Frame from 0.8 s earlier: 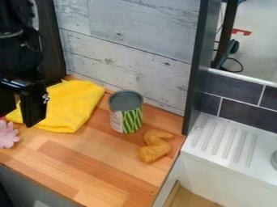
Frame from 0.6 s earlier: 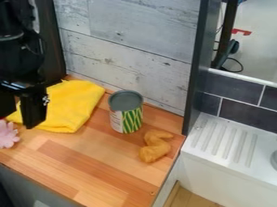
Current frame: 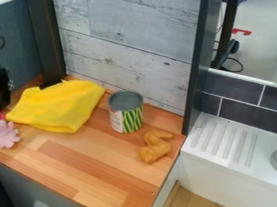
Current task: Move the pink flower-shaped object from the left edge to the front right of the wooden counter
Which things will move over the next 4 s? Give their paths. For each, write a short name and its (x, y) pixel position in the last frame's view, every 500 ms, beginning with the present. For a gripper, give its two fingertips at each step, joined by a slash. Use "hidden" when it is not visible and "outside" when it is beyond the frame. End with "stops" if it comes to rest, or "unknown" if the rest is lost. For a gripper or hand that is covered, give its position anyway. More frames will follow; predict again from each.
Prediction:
pink plush flower: (6, 133) (6, 133) (6, 133) (5, 126) (5, 114) (41, 120) (85, 143) (95, 159) (98, 165)
black robot gripper: (0, 111)/(0, 103) (16, 119)/(0, 112) (19, 125)/(0, 119) (18, 122)/(0, 116) (15, 114)/(0, 108) (50, 123)/(36, 117) (94, 149)/(79, 142) (105, 167)/(89, 157) (112, 173)/(92, 162)

